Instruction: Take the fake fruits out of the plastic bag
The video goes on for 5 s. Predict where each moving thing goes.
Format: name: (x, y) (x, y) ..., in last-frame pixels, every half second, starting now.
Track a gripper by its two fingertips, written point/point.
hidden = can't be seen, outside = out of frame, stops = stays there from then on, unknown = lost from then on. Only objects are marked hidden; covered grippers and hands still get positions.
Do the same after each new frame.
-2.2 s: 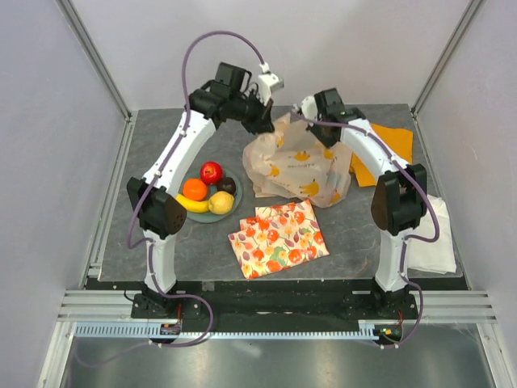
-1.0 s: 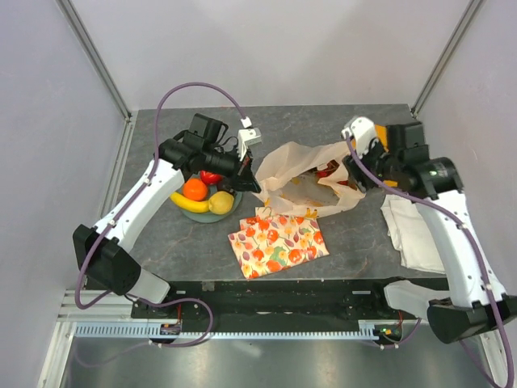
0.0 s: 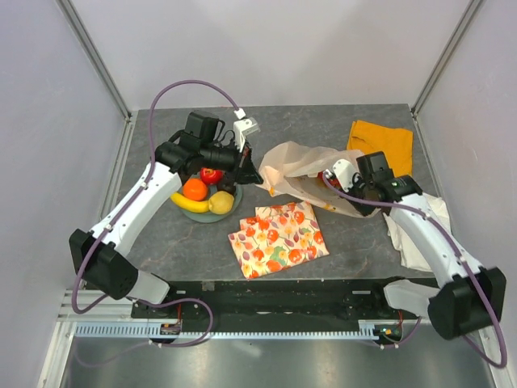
translucent plastic bag: (320, 178) (317, 181) (315, 182) (315, 182) (312, 180) (311, 172) (310, 170) (310, 171) (317, 168) (322, 167) (327, 182)
red lychee bunch: (331, 179) (329, 175) (329, 173) (333, 172) (334, 172) (332, 173) (334, 174) (333, 174) (325, 157) (321, 145) (325, 185)
dark purple grape bunch: hidden (312, 171) (311, 170) hidden hidden (307, 166) (307, 166) (306, 165) (305, 164) (304, 179) (299, 190)
robot's left gripper: (263, 181)/(263, 181) (266, 191)/(266, 191) (263, 196)/(263, 196) (263, 193)/(263, 193) (255, 176)/(255, 176) (257, 177)/(257, 177) (257, 178)/(257, 178) (257, 179)/(257, 179) (259, 178)/(259, 178) (260, 143)/(269, 149) (252, 126)/(262, 134)
robot's right gripper: (356, 208)/(358, 205) (343, 184)/(349, 178) (326, 167)/(331, 161) (318, 158)/(325, 149) (304, 162)/(309, 152) (331, 186)/(334, 182) (337, 181)/(355, 167) (327, 174)/(340, 161) (330, 153)/(330, 153) (332, 116)/(332, 116) (321, 173)/(321, 173)

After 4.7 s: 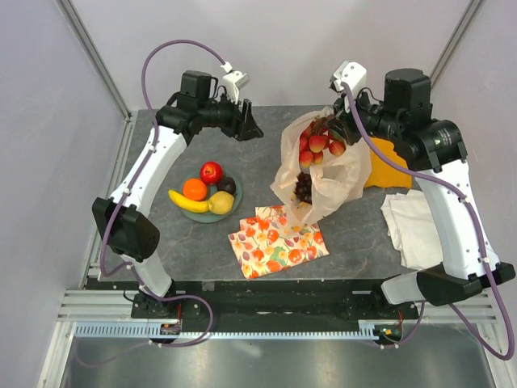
translucent plastic bag: (323, 168) (327, 187) (327, 193) (333, 187) (332, 194) (330, 200) stops
red lychee bunch: (320, 144) (326, 195) (326, 177) (317, 113) (265, 146) (213, 179) (188, 196) (186, 188) stops
robot's left gripper: (253, 128)/(264, 135) (252, 135)/(261, 144) (259, 148)/(265, 156) (243, 139)/(252, 146) (184, 131)/(201, 139) (163, 142)/(181, 146) (160, 144)/(178, 148) (160, 144)/(178, 147) (161, 145)/(178, 148) (165, 145)/(182, 148) (166, 145)/(183, 147)
robot's right gripper: (326, 123)/(326, 123) (322, 185)/(322, 185) (337, 191)/(337, 191) (327, 94)/(327, 94) (235, 140)/(235, 140) (197, 167)/(197, 167) (191, 187)/(191, 187) (184, 173)/(184, 173) (186, 172)/(186, 172) (193, 184)/(193, 182) (191, 195)/(197, 175)

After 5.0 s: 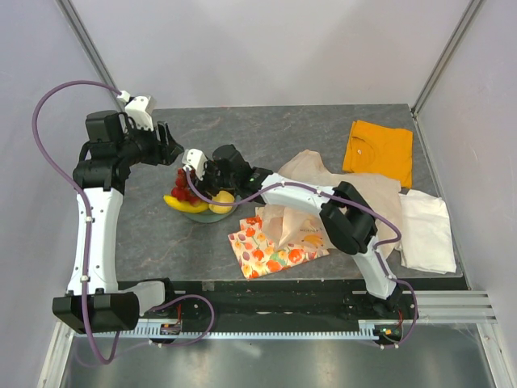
translucent plastic bag: (330, 203) (330, 204) (332, 206) (333, 207) (333, 207) (332, 205) (330, 199) (325, 194) (323, 180) (323, 177) (326, 169)
dark purple grape bunch: hidden hidden hidden hidden hidden hidden hidden (317, 197) (311, 189) stops
robot's left gripper: (166, 145)/(182, 148) (169, 142)/(185, 144) (201, 141)/(215, 149) (265, 212)/(266, 231) (276, 235)/(279, 259) (283, 204)/(283, 204) (291, 185)/(291, 185) (293, 184)/(293, 184) (293, 182)/(293, 182) (293, 182)/(293, 182) (298, 171)/(298, 171)
robot's right gripper: (191, 194)/(197, 176) (189, 184)/(198, 161) (261, 136)/(276, 114) (323, 191)/(327, 178) (335, 234)/(336, 220) (323, 206)/(329, 194) (336, 198)/(340, 190) (344, 205)/(349, 196) (329, 196)/(344, 182) (331, 201)/(339, 193) (325, 155)/(335, 146)

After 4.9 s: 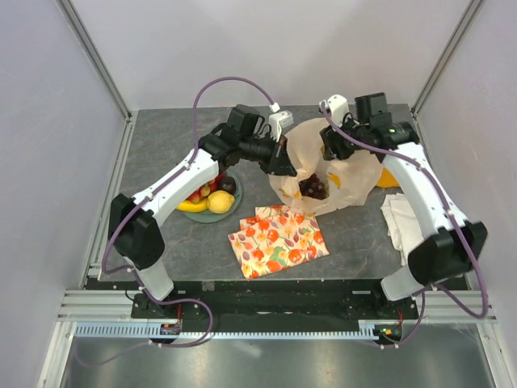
translucent plastic bag: (326, 168) (328, 174) (323, 181) (323, 185) (323, 187) stops
small orange-brown fruit: (327, 151) (321, 149) (270, 127) (231, 174) (224, 184) (225, 186) (226, 187) (225, 185) (223, 187) (221, 188) hidden
robot's left gripper: (297, 174)/(297, 174) (286, 140)/(295, 149) (233, 110)/(240, 117) (201, 119)/(211, 130) (189, 126)/(201, 136) stops
robot's right gripper: (325, 157)/(335, 148) (318, 161)/(327, 153) (272, 134)/(278, 123) (222, 179)/(229, 173) (215, 188)/(224, 182) (213, 191)/(228, 183) (218, 189)/(229, 182) (218, 186)/(226, 180) (216, 189)/(222, 182) (214, 191)/(219, 182) (218, 188)/(223, 178)

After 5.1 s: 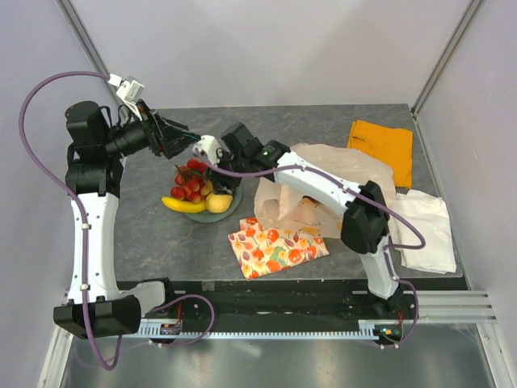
robot's left gripper: (188, 127)/(199, 135) (180, 127)/(193, 136) (179, 130)/(192, 140) (180, 128)/(192, 137) (180, 128)/(192, 137) (181, 126)/(192, 135) (181, 127)/(192, 135) (234, 188)/(242, 202) (268, 225)/(272, 248) (271, 206)/(271, 206) (272, 176)/(272, 176)
robot's right gripper: (214, 192)/(219, 181) (200, 229)/(200, 215) (204, 220)/(205, 207) (205, 221)/(205, 206) (206, 222)/(206, 202) (199, 222)/(201, 194) (218, 195)/(226, 166) (299, 208)/(305, 191) (313, 224)/(320, 209) (321, 193)/(332, 183) (312, 196)/(317, 190)

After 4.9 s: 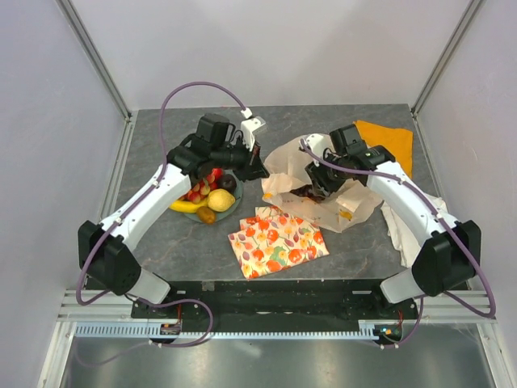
dark purple grape bunch: (308, 192) (308, 191) hidden (323, 174) (326, 146) (316, 130) (272, 144) (233, 159) (225, 175) (200, 200) (191, 207)
robot's left gripper: (269, 175)/(269, 175) (275, 175)/(275, 175) (276, 174)/(276, 174) (279, 155)/(279, 155) (269, 130)/(272, 133) (235, 114)/(250, 126) (179, 124)/(199, 135) (164, 134)/(185, 141) (161, 138)/(182, 144) (161, 139)/(181, 145) (157, 139)/(178, 144)
robot's right gripper: (313, 193)/(319, 186) (313, 199)/(322, 192) (318, 189)/(318, 189) (329, 177)/(329, 177) (352, 154)/(352, 154) (327, 90)/(327, 90) (243, 126)/(243, 126) (232, 148)/(232, 148) (224, 158)/(224, 158) (201, 182)/(201, 182) (193, 184)/(193, 184)

